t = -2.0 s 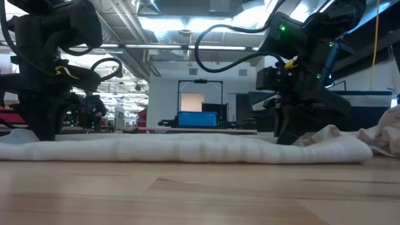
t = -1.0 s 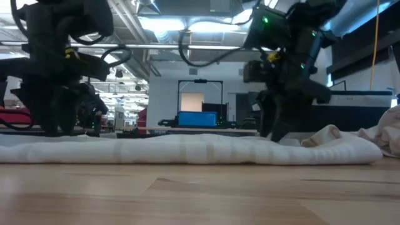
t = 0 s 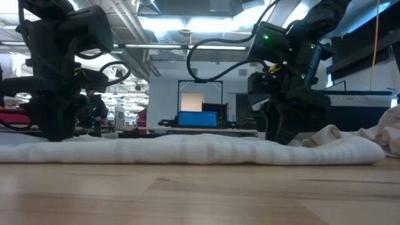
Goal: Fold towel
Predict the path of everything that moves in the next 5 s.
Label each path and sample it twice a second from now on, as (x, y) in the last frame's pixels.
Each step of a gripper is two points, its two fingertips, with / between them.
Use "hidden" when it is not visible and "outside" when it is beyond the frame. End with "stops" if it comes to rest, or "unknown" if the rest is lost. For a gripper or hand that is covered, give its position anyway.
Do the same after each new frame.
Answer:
white towel with beige stripes: (186, 149) (186, 149) (186, 149) (186, 149) (184, 145) (177, 134) (171, 124) (160, 106) (165, 104) (173, 115) (169, 126)
robot's left gripper: (68, 145)/(59, 146) (77, 129)/(68, 129) (71, 144)/(60, 146) (72, 145)/(61, 147) (67, 151)/(60, 152) (58, 148)/(58, 148) (66, 100)/(66, 100) (77, 63)/(77, 63) (97, 58)/(97, 58) (90, 89)/(89, 89) (29, 137)/(27, 137)
robot's right gripper: (280, 150)/(269, 149) (269, 138)/(260, 137) (268, 137)/(258, 136) (275, 149)/(265, 145) (285, 163)/(277, 160) (280, 155)/(280, 154) (277, 110)/(277, 110) (261, 76)/(261, 76) (249, 77)/(249, 77) (266, 103)/(266, 103) (293, 121)/(290, 120)

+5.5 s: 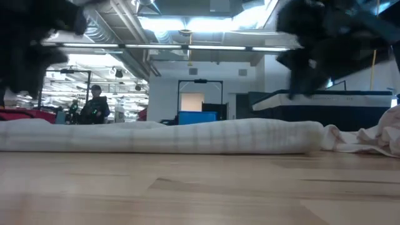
white towel with beige stripes: (165, 137) (165, 137) (165, 138) (165, 138) (165, 138) (165, 138) (165, 138) (167, 139) (172, 141) (176, 141) (183, 142)
robot's left gripper: (36, 100)/(20, 95) (83, 118)/(84, 118) (60, 141)/(66, 143) (101, 100)/(106, 103) (69, 143)/(74, 145) (114, 100)/(119, 100) (96, 139)/(99, 143) (115, 117)/(119, 119) (102, 136)/(101, 135) (98, 132)/(98, 128) (129, 103)/(132, 100)
robot's right gripper: (308, 98)/(292, 100) (245, 128)/(241, 127) (270, 150)/(264, 146) (231, 117)/(230, 116) (238, 152)/(236, 149) (215, 127)/(215, 127) (198, 148)/(200, 147) (192, 126)/(194, 129) (223, 141)/(219, 144) (228, 140)/(225, 144) (224, 112)/(228, 108)

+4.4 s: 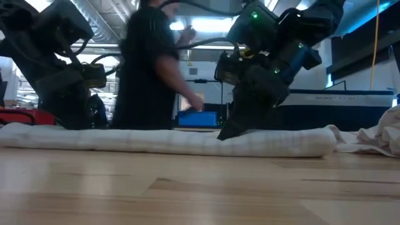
white towel with beige stripes: (174, 141) (182, 142) (184, 142) (196, 143) (201, 144) (216, 145) (225, 146) (225, 146) (222, 146) (209, 146) (209, 146)
robot's left gripper: (90, 145)/(90, 143) (128, 102)/(131, 98) (129, 110)/(133, 108) (130, 110)/(133, 108) (131, 110)/(134, 108) (130, 110)/(134, 108) (130, 110)/(134, 108) (134, 107)/(138, 104) (99, 144)/(103, 147) (111, 129)/(116, 130) (89, 118)/(96, 115)
robot's right gripper: (227, 150)/(225, 151) (221, 106)/(225, 105) (223, 139)/(222, 137) (234, 143)/(229, 141) (236, 141)/(234, 137) (233, 140)/(228, 141) (239, 151)/(233, 152) (239, 117)/(235, 120) (248, 143)/(245, 140) (241, 123)/(237, 122) (223, 114)/(224, 120)

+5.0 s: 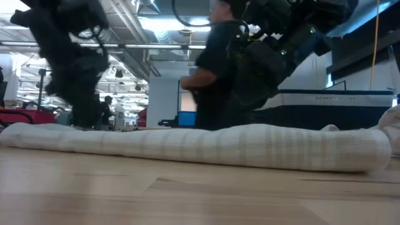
white towel with beige stripes: (209, 146) (209, 146) (211, 145) (209, 139) (197, 125) (187, 119) (184, 117) (187, 112) (207, 97) (256, 90) (282, 96)
robot's left gripper: (89, 118)/(96, 115) (61, 131)/(70, 127) (84, 130)/(84, 129) (115, 78)/(115, 78) (121, 9)/(121, 8) outside (144, 4)/(142, 1) (111, 54)/(105, 39) (107, 74)/(101, 67) (112, 83)/(106, 78) (143, 72)/(141, 67)
robot's right gripper: (223, 114)/(224, 120) (218, 111)/(218, 116) (214, 113)/(215, 118) (200, 82)/(200, 92) (169, 2)/(170, 20) outside outside outside outside outside outside

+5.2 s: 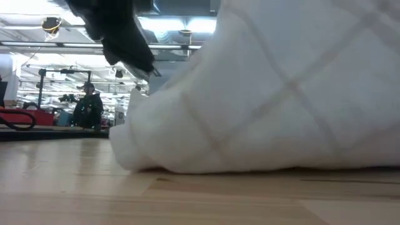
white towel with beige stripes: (283, 99) (283, 100) (283, 100) (260, 83) (229, 74) (205, 77) (195, 83) (193, 93) (200, 106) (200, 112) (200, 112)
robot's left gripper: (152, 70)/(153, 61) (144, 98)/(144, 88) (144, 119)/(144, 116) (141, 10)/(141, 10) outside outside outside outside outside (112, 47)/(105, 38) (40, 91)/(46, 93)
robot's right gripper: outside outside outside outside outside outside outside outside outside (340, 84)/(325, 81) (236, 48)/(232, 47)

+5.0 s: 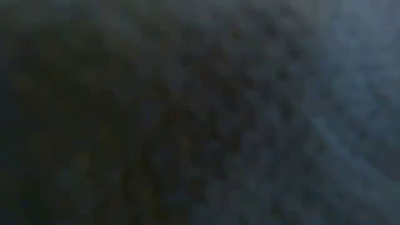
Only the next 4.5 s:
robot's left gripper: (40, 91)/(46, 93) (13, 145)/(18, 148) (18, 148)/(15, 147) (42, 151)/(42, 151) (54, 149)/(54, 149) (53, 150)/(53, 150) (47, 150)/(48, 150) stops
robot's right gripper: (236, 48)/(232, 47) (201, 90)/(203, 89) (168, 49)/(170, 56) (116, 92)/(129, 93) (86, 118)/(104, 118) (126, 128)/(140, 122) (116, 112)/(129, 110) (125, 133)/(137, 125) (149, 111)/(161, 105) (134, 138)/(141, 127)

